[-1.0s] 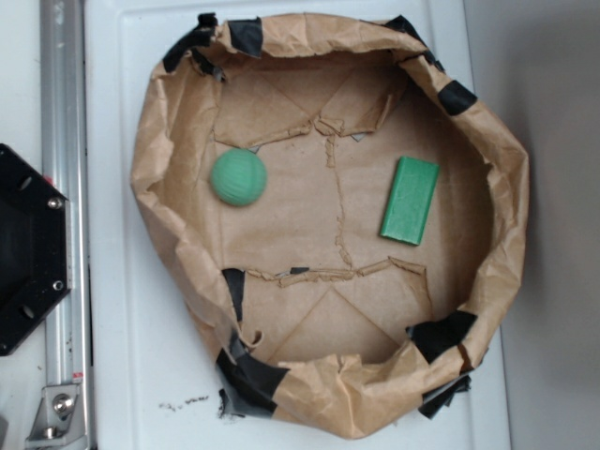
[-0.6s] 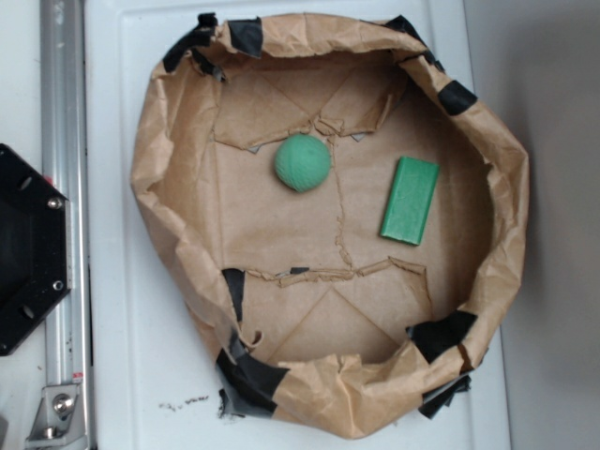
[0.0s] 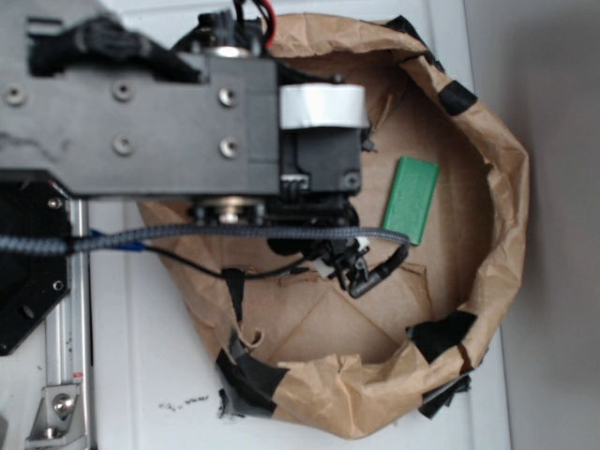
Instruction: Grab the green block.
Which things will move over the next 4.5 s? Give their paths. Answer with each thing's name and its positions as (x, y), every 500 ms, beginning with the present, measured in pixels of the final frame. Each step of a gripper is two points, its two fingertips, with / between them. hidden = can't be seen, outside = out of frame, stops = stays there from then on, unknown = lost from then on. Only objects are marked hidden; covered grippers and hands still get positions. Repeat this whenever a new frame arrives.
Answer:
green rectangular block: (410, 201) (410, 201) (410, 201) (411, 200) (415, 203) hidden hidden hidden (406, 212) (417, 217)
black robot gripper: (323, 255)/(347, 150) (335, 254)/(356, 149) (391, 248)/(403, 145) (438, 252)/(444, 151) (459, 248)/(459, 150) (381, 268)/(409, 170) (361, 291)/(389, 178) (402, 262)/(412, 155) (442, 262)/(450, 159) (461, 255)/(464, 155)

